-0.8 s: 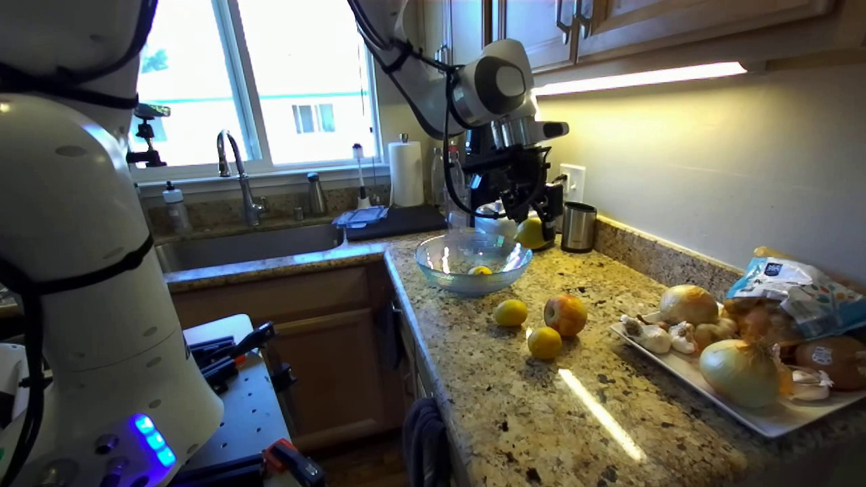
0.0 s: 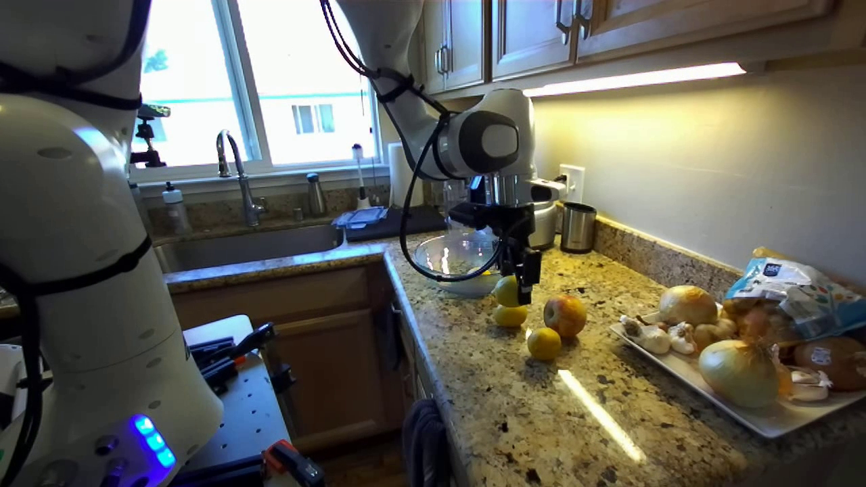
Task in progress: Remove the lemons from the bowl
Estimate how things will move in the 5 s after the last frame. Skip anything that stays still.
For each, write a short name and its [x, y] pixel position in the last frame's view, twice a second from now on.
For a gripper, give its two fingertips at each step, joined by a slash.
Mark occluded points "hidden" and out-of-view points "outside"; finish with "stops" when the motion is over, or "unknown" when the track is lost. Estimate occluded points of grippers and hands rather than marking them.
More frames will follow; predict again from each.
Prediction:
yellow lemon: [510, 292] [503, 312] [497, 333] stops
gripper: [525, 303]/[511, 294] [507, 331]/[496, 318] [507, 342]/[494, 327] [521, 304]/[502, 287] [522, 255]/[498, 244] [494, 227]/[465, 223] [481, 239]/[448, 239] [493, 258]/[460, 260] [500, 273]/[467, 274] [499, 281]/[466, 281] [497, 283]/[466, 282]

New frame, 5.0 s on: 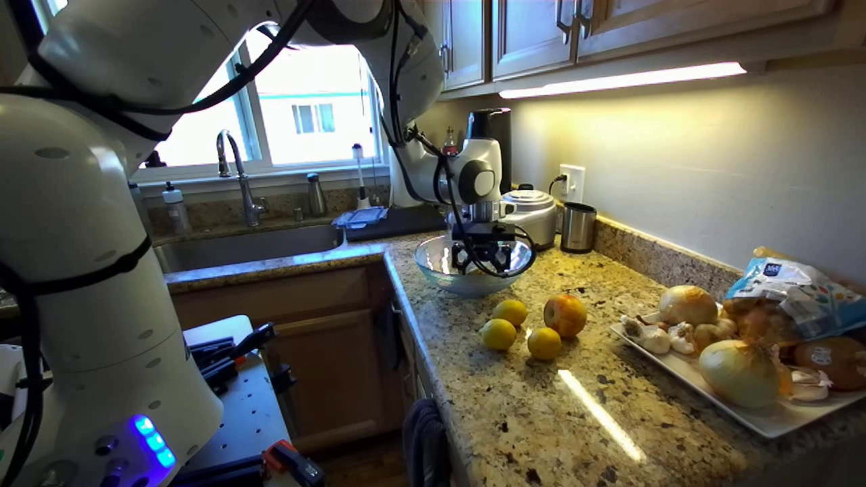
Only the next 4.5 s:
yellow lemon: [480, 279] [480, 275] [493, 263] [507, 251] [521, 247] [529, 293] [524, 332] [517, 352] [511, 358] [511, 358]
gripper: [497, 283]/[466, 282] [493, 282]/[469, 281] [496, 254]/[472, 254] [514, 227]/[489, 227] [541, 258]/[516, 254] [543, 307]/[524, 297] [534, 348]/[521, 332] [525, 366]/[516, 346] [527, 364]/[514, 337] [535, 348]/[520, 323]

